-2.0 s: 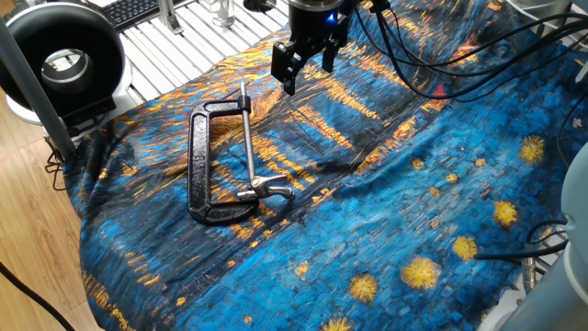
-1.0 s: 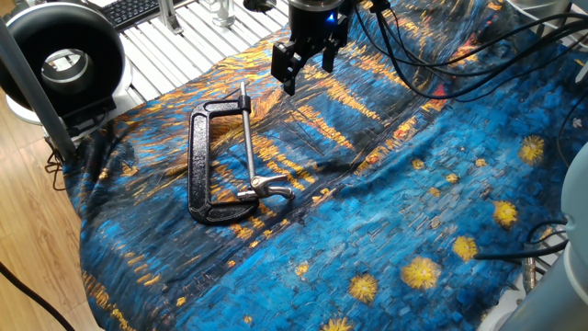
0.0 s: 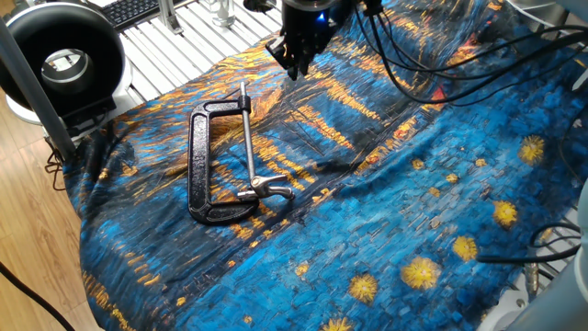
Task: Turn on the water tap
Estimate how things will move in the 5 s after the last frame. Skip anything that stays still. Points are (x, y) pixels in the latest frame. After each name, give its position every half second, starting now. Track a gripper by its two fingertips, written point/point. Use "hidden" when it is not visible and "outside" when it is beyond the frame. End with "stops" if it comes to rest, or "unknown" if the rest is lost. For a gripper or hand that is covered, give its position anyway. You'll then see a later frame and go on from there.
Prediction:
gripper: (296, 75)/(296, 75) (292, 79)/(293, 78) (280, 99)/(281, 99) (272, 131)/(273, 130) (281, 146)/(281, 146) (291, 151)/(292, 151) (300, 168)/(300, 168) (293, 181)/(293, 181) (292, 184)/(292, 184) (299, 186)/(300, 185) (290, 190)/(290, 190)

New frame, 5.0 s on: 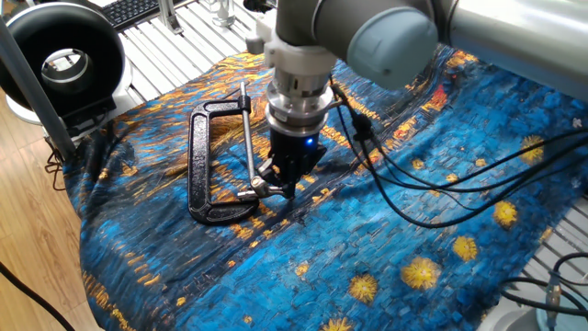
gripper: (287, 192)/(288, 192) (284, 195)/(284, 194) (284, 191)/(285, 191) (283, 185)/(283, 185) (278, 176)/(278, 176) (272, 172)/(273, 171) (266, 171)/(266, 170) (258, 172)/(258, 172) (256, 171)/(256, 171) (266, 166)/(267, 166) (292, 159)/(293, 159)

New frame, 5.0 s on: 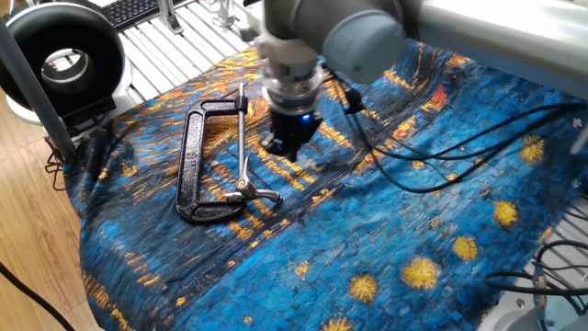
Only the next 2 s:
gripper: (290, 159)/(291, 159) (312, 158)/(313, 158) (306, 159)/(307, 159) (317, 157)/(317, 157) (328, 153)/(328, 153)

